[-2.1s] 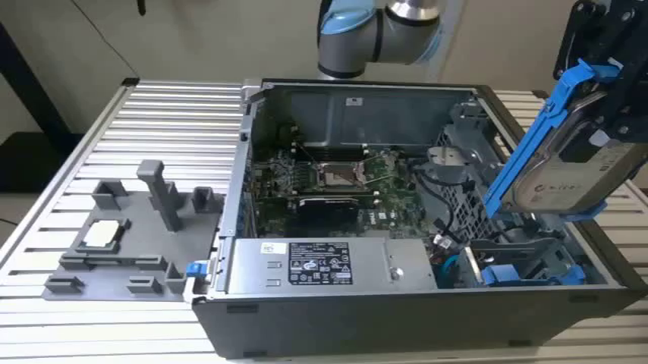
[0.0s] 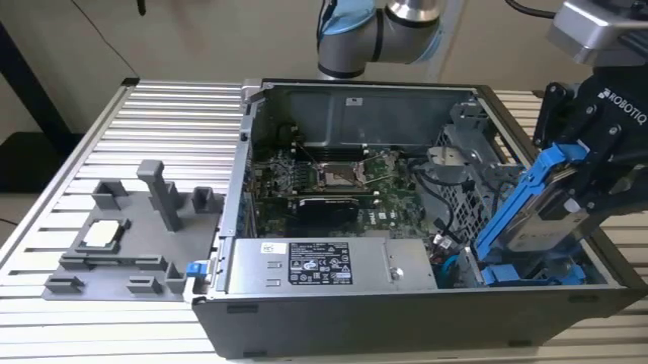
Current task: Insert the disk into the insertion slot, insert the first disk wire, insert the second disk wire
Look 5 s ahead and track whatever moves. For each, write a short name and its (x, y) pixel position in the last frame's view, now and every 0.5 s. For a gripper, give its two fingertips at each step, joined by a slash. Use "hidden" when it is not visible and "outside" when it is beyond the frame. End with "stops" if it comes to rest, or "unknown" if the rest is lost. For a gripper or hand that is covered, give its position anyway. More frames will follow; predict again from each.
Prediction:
hard disk in blue caddy: (537, 209) (528, 225) (520, 241) (512, 257) (503, 273) stops
gripper: (537, 196)/(551, 215) (526, 211)/(538, 229) (516, 226)/(528, 244) (515, 225)/(528, 246) (528, 207)/(544, 231) (534, 193)/(549, 217) (538, 187)/(554, 210) (546, 186)/(562, 209) (555, 185)/(573, 208) stops

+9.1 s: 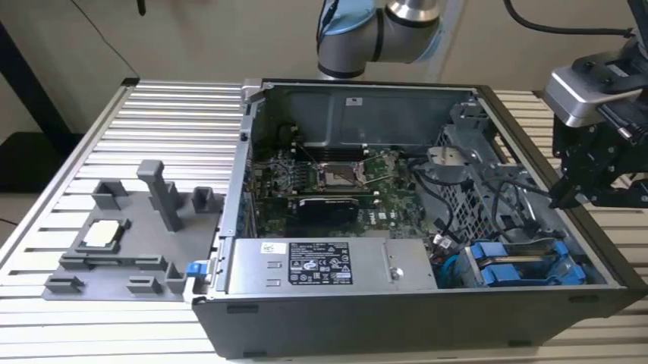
black disk power cable: (512, 193) (512, 194) (512, 194) (512, 195) (511, 195) (511, 197) (511, 200) (511, 203) stops
gripper: (558, 190)/(570, 205) (561, 194)/(566, 201) (561, 194)/(566, 201) (561, 195)/(566, 201) (559, 199)/(565, 206) (552, 205)/(558, 211) (540, 226)/(545, 233) (539, 228)/(543, 235) (540, 230)/(544, 237) stops

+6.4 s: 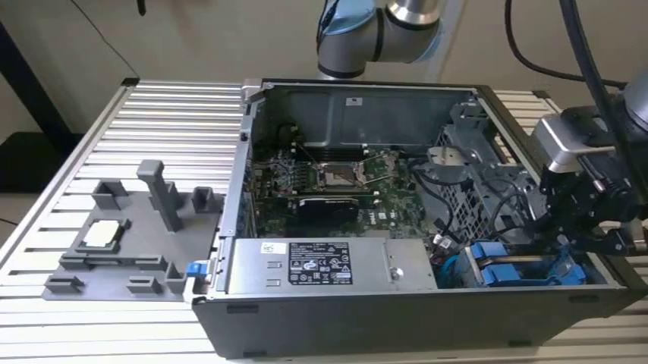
gripper: (544, 227)/(552, 241) (557, 212)/(566, 226) (557, 212)/(565, 225) (536, 211)/(544, 224) (512, 200)/(518, 213) (495, 186)/(501, 197) (480, 174)/(486, 185) (472, 173)/(478, 184) (461, 174)/(467, 185) stops

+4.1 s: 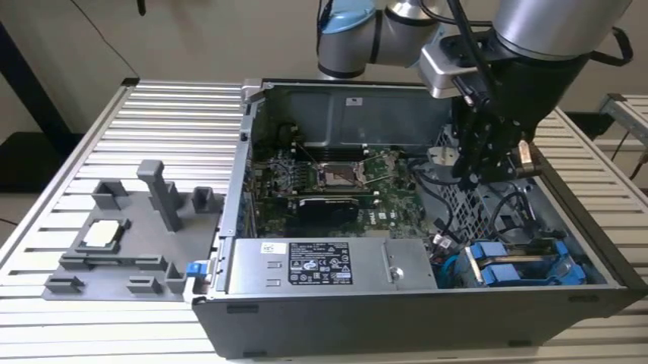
black disk data cable: (436, 182) (436, 182) (436, 182) (436, 182) (437, 182) (440, 183) (444, 185) (448, 188) (455, 191) (464, 196) (471, 198)
gripper: (460, 175)/(467, 186) (459, 176)/(466, 187) (459, 176)/(466, 187) (461, 179)/(464, 184) (462, 179)/(464, 183) (467, 181)/(469, 185) (471, 186)/(473, 190) (478, 193)/(480, 196) (489, 200)/(491, 204) (501, 209)/(504, 214) (514, 221)/(517, 226)

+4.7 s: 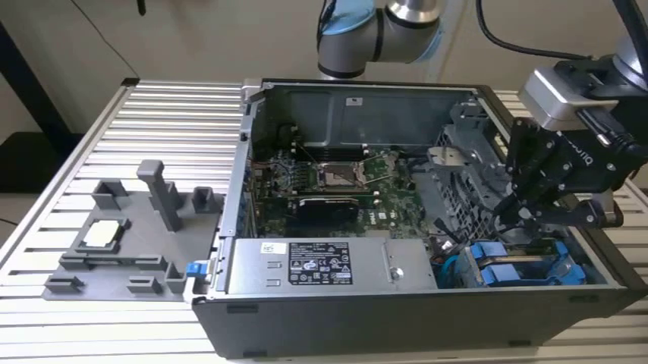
black disk data cable: (468, 197) (472, 199) (477, 201) (480, 203) (481, 204) (483, 204) (485, 205) (486, 206) stops
gripper: (507, 214)/(510, 219) (516, 224)/(519, 229) (516, 228)/(519, 233) (516, 229)/(519, 233) (521, 231)/(524, 236) (521, 233)/(524, 238) (522, 231)/(525, 235) (524, 234)/(526, 238) stops

